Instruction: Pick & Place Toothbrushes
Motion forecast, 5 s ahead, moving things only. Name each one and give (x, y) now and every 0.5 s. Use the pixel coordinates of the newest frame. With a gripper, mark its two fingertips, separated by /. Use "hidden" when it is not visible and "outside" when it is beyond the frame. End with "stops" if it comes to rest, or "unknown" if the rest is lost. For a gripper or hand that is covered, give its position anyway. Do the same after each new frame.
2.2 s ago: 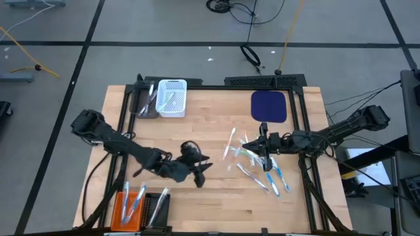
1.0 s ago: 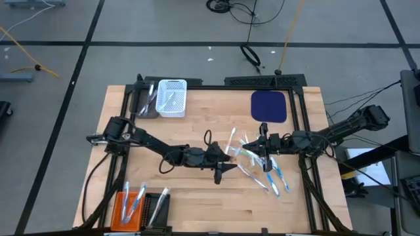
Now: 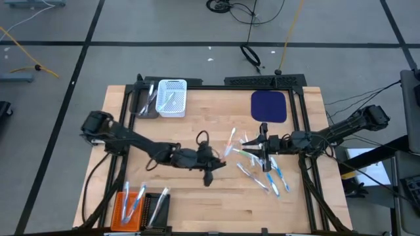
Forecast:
orange toothbrush: (224, 158) (196, 177) (169, 197) (164, 199) (160, 202) (157, 203) (160, 205) (161, 208) stops
robot's left gripper: (226, 164)/(226, 164) (196, 184)/(196, 184) (173, 204)/(173, 204) (167, 207)/(167, 207) (161, 211)/(162, 211) (157, 211)/(157, 211) (156, 210)/(158, 212) (157, 205)/(159, 207) (170, 191)/(171, 193) (181, 175)/(183, 176) (190, 172)/(191, 175)
robot's right gripper: (243, 149)/(242, 145) (243, 150)/(242, 143) (243, 150)/(242, 144) (243, 150)/(242, 144) (243, 149)/(243, 144) (243, 149)/(242, 144) (243, 149)/(242, 144) (242, 151)/(242, 145) (246, 137)/(247, 133) (259, 138)/(262, 135) (260, 142)/(263, 140)

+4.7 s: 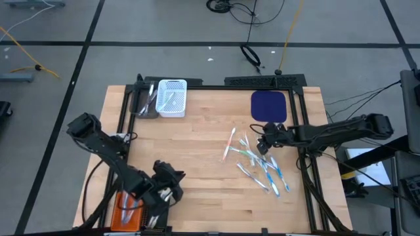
green toothbrush: (266, 153) (266, 153) (264, 149) (249, 140) (240, 145) (243, 151) stops
pale purple toothbrush: (261, 160) (261, 160) (269, 157) stops
robot's left gripper: (184, 173)/(186, 175) (192, 171)/(193, 173) (192, 170)/(194, 172) (197, 163)/(198, 165) (209, 163)/(210, 166) (223, 167)/(224, 170) (230, 154)/(232, 164) (242, 150)/(245, 160) (247, 151)/(249, 156) (248, 156)/(248, 156) (242, 156)/(242, 156)
robot's right gripper: (259, 139)/(262, 137) (258, 143)/(261, 141) (260, 142)/(260, 141) (246, 134)/(246, 134) (240, 139)/(240, 139) (244, 145)/(244, 145) stops

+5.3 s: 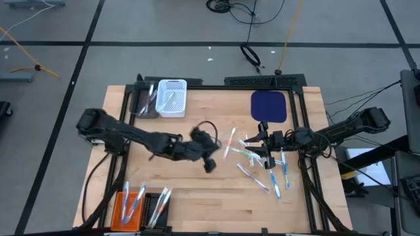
green toothbrush: hidden hidden (172, 110) (164, 108) (167, 104) (170, 101) (173, 99) (174, 100) stops
robot's left gripper: (220, 146)/(220, 146) (188, 119)/(188, 119) (175, 108)/(175, 108) (165, 110)/(165, 110) (164, 103)/(164, 104) (163, 102)/(165, 103) (163, 100)/(165, 101) (162, 98)/(167, 101) (172, 98)/(176, 101) (194, 117)/(198, 121) (210, 138)/(214, 142)
robot's right gripper: (245, 147)/(244, 142) (245, 146)/(244, 142) (245, 146)/(244, 142) (244, 142)/(244, 138) stops

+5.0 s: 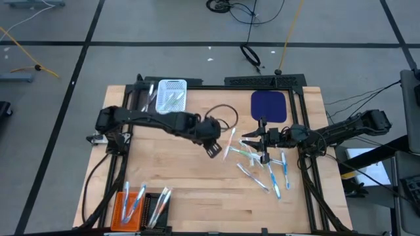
orange toothbrush: (250, 149) (250, 149) (250, 149) (248, 149) (248, 149) (248, 149) (246, 147) (242, 141) (242, 141) (246, 146) (248, 150)
orange toothbrush: (229, 144) (229, 144) (229, 144) (229, 144) (229, 144) (229, 144) (228, 151) (225, 159) stops
robot's left gripper: (210, 138)/(214, 142) (212, 146)/(215, 150) (213, 150)/(216, 155) (214, 150)/(216, 154) (214, 150)/(216, 154) (214, 150)/(216, 154) (214, 149)/(217, 154) (215, 147)/(218, 152) (230, 149)/(233, 154) (243, 153)/(244, 159) (250, 154)/(251, 160)
robot's right gripper: (242, 141)/(242, 136) (240, 136)/(241, 132) (250, 138)/(252, 136) (248, 143)/(250, 140) (244, 142)/(247, 139) (244, 148)/(247, 145) (245, 145)/(245, 144) (242, 137)/(242, 137) (243, 141)/(243, 141) (249, 150)/(249, 150) (252, 153)/(252, 153)

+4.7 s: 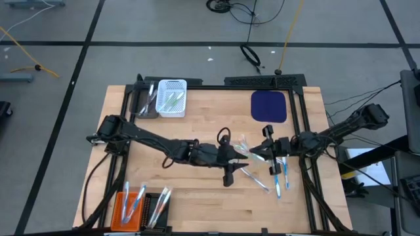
orange toothbrush: (248, 148) (249, 151) (246, 151) (244, 152) (243, 152) hidden hidden hidden hidden hidden (160, 206)
robot's left gripper: (248, 157)/(249, 163) (251, 151)/(252, 156) (252, 151)/(253, 154) (252, 155)/(252, 155) (236, 160)/(236, 160) (196, 170)/(196, 170) (176, 188)/(176, 188) (163, 208)/(163, 208) (156, 209)/(156, 209) (154, 205)/(155, 206) (153, 206)/(154, 207)
robot's right gripper: (250, 150)/(250, 150) (252, 153)/(252, 153) (252, 153)/(252, 153) (252, 155)/(252, 154) stops

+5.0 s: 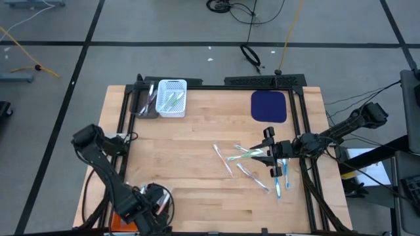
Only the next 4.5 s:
green toothbrush: (244, 155) (244, 155) (244, 155) (244, 155) (244, 155) (244, 155) (244, 154) (244, 150) (244, 145) (244, 146)
pale purple toothbrush: (269, 155) (269, 155) (269, 155) (269, 155) (269, 155) (269, 155) (270, 156) (270, 155) (268, 150) (260, 146)
robot's left gripper: (153, 206)/(154, 207) (153, 206)/(154, 207) (154, 205)/(158, 209) (174, 197)/(177, 202) (192, 184)/(194, 189) (197, 173)/(199, 178) (198, 170)/(201, 175) (198, 170)/(201, 175) (200, 172)/(203, 177) (202, 169)/(205, 174)
robot's right gripper: (251, 157)/(250, 149) (251, 157)/(250, 150) (251, 157)/(250, 150) (248, 160)/(247, 153) (250, 151)/(251, 146) (257, 149)/(259, 145) (261, 150)/(263, 146) (262, 154)/(264, 150) (261, 150)/(261, 150) (246, 140)/(246, 139)

